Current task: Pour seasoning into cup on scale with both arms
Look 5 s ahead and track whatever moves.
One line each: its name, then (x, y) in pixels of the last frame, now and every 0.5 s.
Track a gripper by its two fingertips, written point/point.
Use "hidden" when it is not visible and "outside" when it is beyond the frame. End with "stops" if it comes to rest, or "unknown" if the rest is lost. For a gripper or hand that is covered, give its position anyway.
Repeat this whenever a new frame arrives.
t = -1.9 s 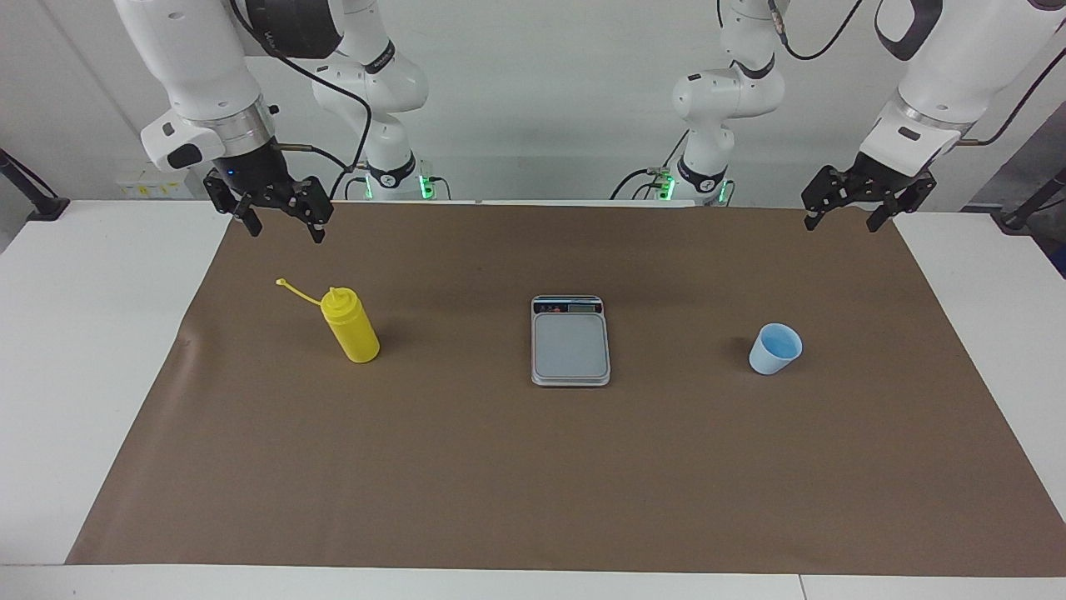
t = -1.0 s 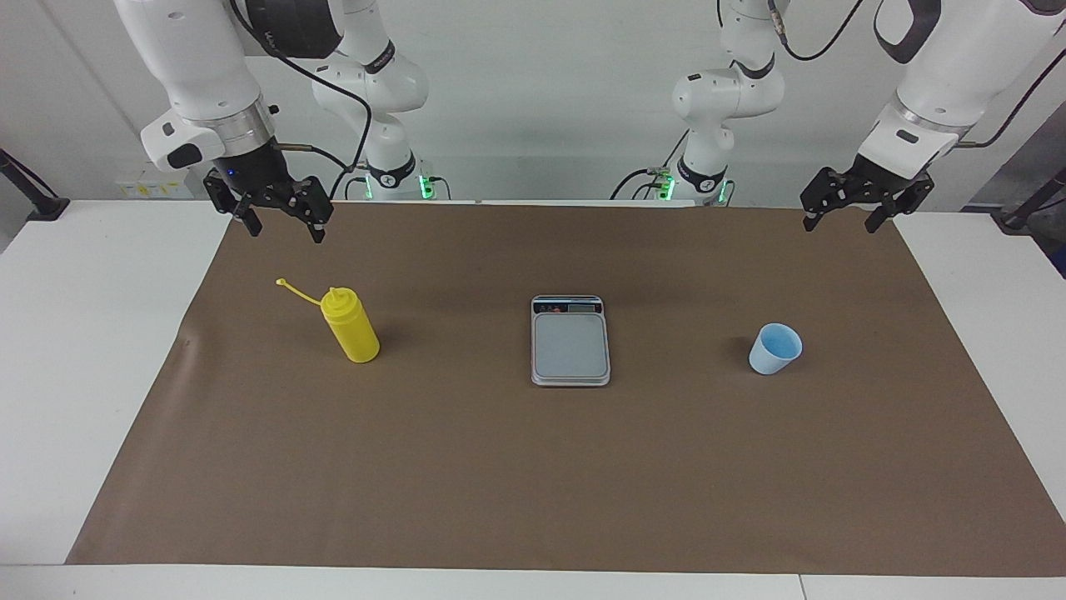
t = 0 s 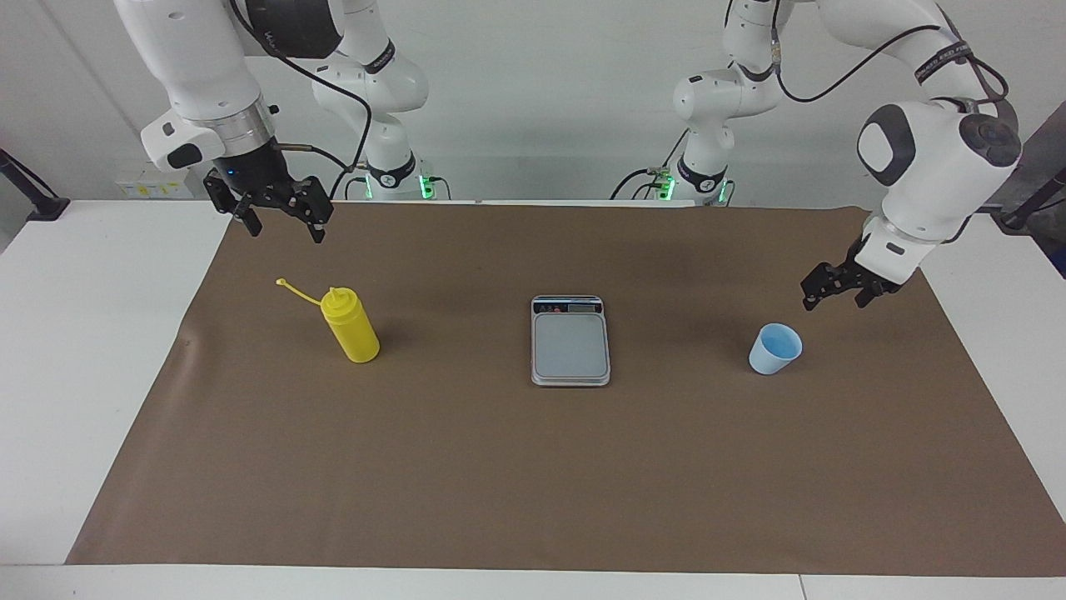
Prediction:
light blue cup: (775, 348) (775, 348) (775, 348) (775, 348) (771, 343) (793, 328) (705, 319) (622, 333) (574, 344) stops
robot's left gripper: (812, 305)/(860, 301) (788, 339)/(829, 331) (773, 340)/(812, 332) (770, 343)/(803, 336) (782, 342)/(784, 342) (808, 328)/(810, 328) (727, 319)/(729, 319) (623, 327)/(625, 327) (590, 345)/(592, 345) (583, 337)/(585, 337) (584, 336)/(588, 335)

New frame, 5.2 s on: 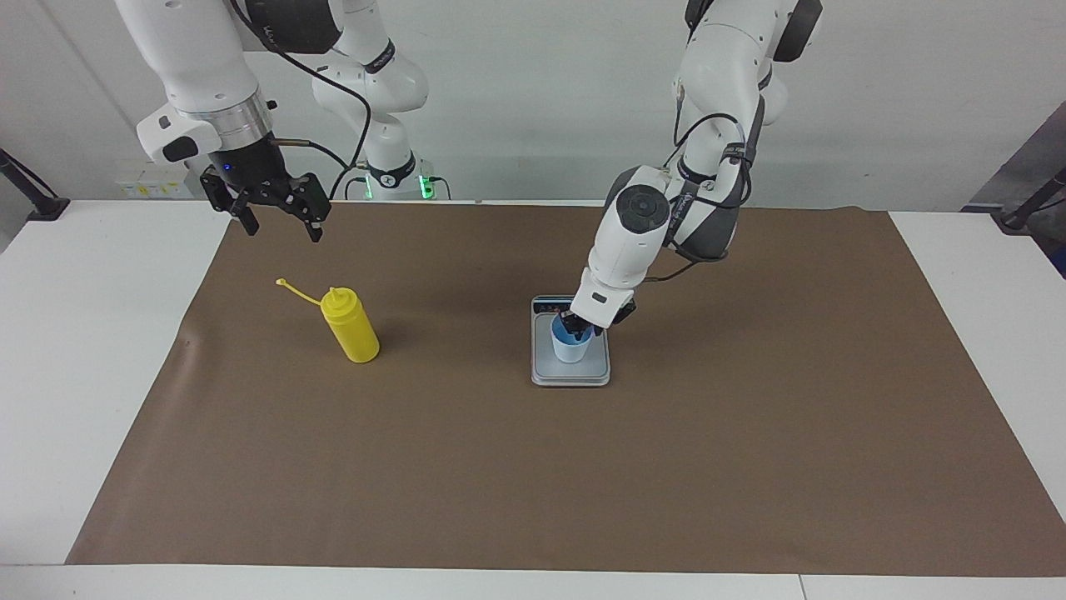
yellow squeeze bottle: (350, 325) (350, 325) (350, 325) (350, 325) (350, 325) (351, 325) (359, 325) (371, 325) (406, 322) (452, 331) (484, 343)
robot's left gripper: (579, 337)/(594, 334) (608, 325)/(654, 318) (714, 291)/(767, 290) (783, 249)/(838, 250) (809, 236)/(867, 237) (818, 234)/(875, 234) (805, 231)/(862, 232) stops
robot's right gripper: (256, 231)/(315, 237) (244, 234)/(289, 251) (255, 260)/(271, 291) (269, 290)/(275, 326) (298, 307)/(300, 345) (338, 314)/(333, 356) (361, 311)/(356, 353) (365, 314)/(363, 341) (399, 309)/(399, 333) (453, 327)/(451, 350) (486, 333)/(488, 354)

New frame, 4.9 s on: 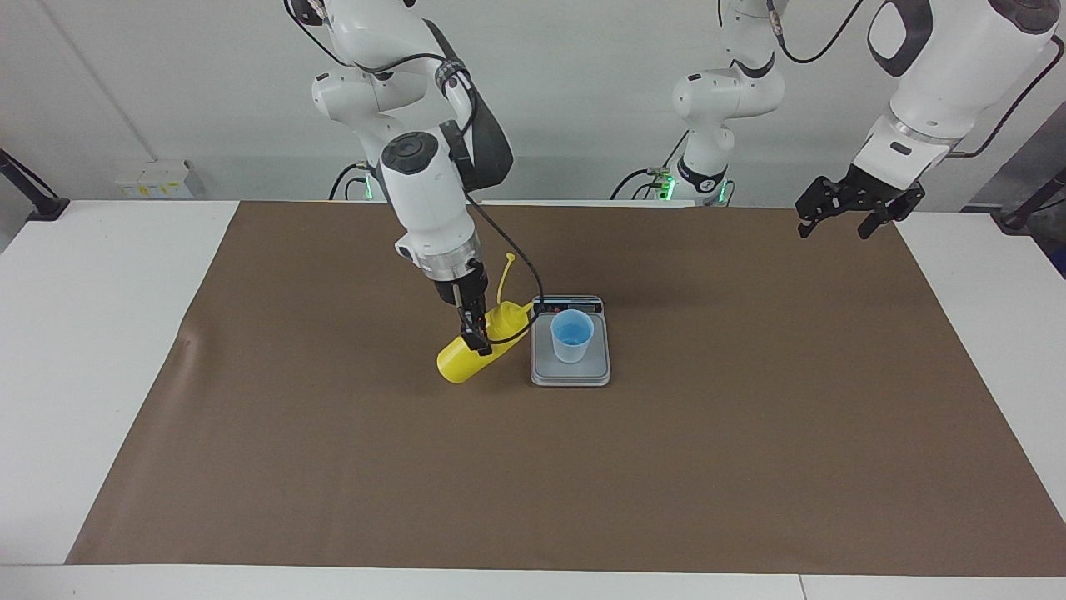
yellow squeeze bottle: (483, 342) (487, 350) (501, 352) (497, 352) (497, 348) (488, 340) (485, 333) (495, 334) (503, 334) (509, 331) (508, 320)
robot's right gripper: (483, 331)/(484, 353) (486, 339)/(492, 358) (503, 341)/(514, 358) (493, 345)/(506, 361) (500, 338)/(515, 353) (489, 330)/(505, 347) (486, 321)/(504, 339) (495, 326)/(512, 344) (502, 324)/(520, 342) (507, 321)/(524, 339) (507, 307)/(515, 326)

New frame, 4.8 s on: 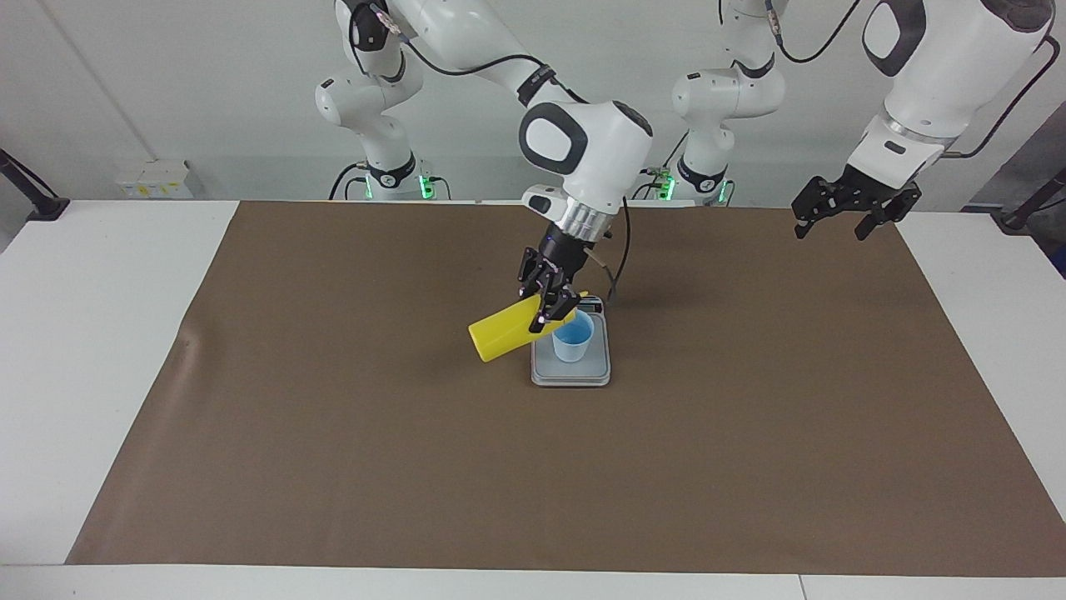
yellow squeeze bottle: (520, 325) (485, 310) (433, 296) (392, 303) (374, 310) (367, 313) stops
robot's right gripper: (520, 312)/(532, 331) (489, 297)/(490, 318) (437, 286)/(430, 310) (395, 294)/(385, 318) (380, 301)/(369, 323) (371, 304)/(361, 325) (372, 307)/(362, 328) (374, 308)/(365, 328) (375, 302)/(361, 331) (365, 298)/(351, 330) (320, 289)/(320, 323)

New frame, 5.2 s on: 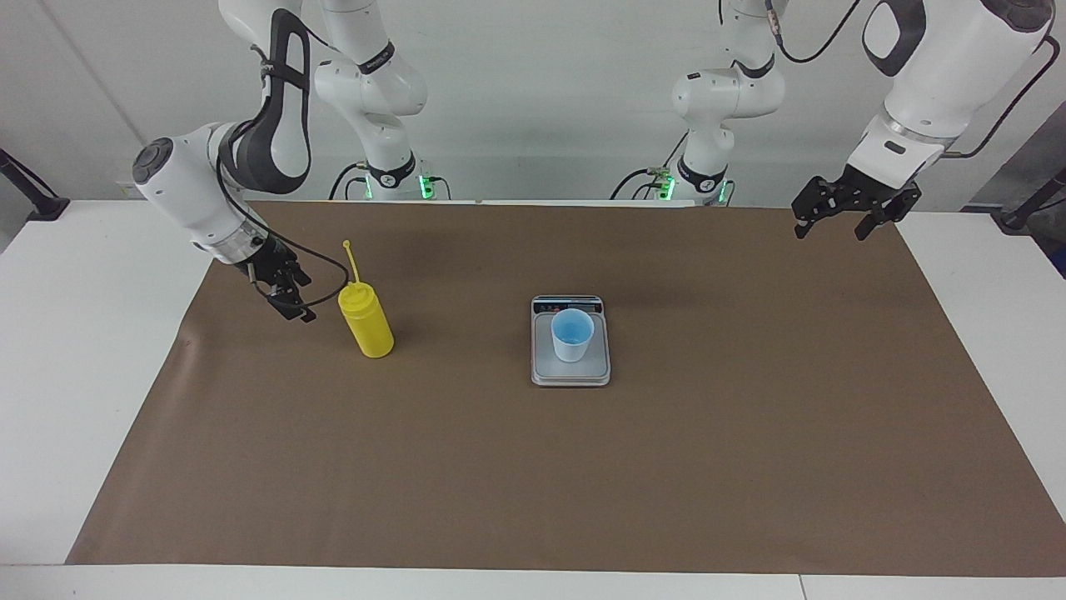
robot's right gripper: (306, 285)/(311, 318) (286, 269)/(314, 289) (271, 248)/(316, 264) (261, 240)/(311, 256) (294, 232)/(346, 246) (279, 239)/(333, 249) stops

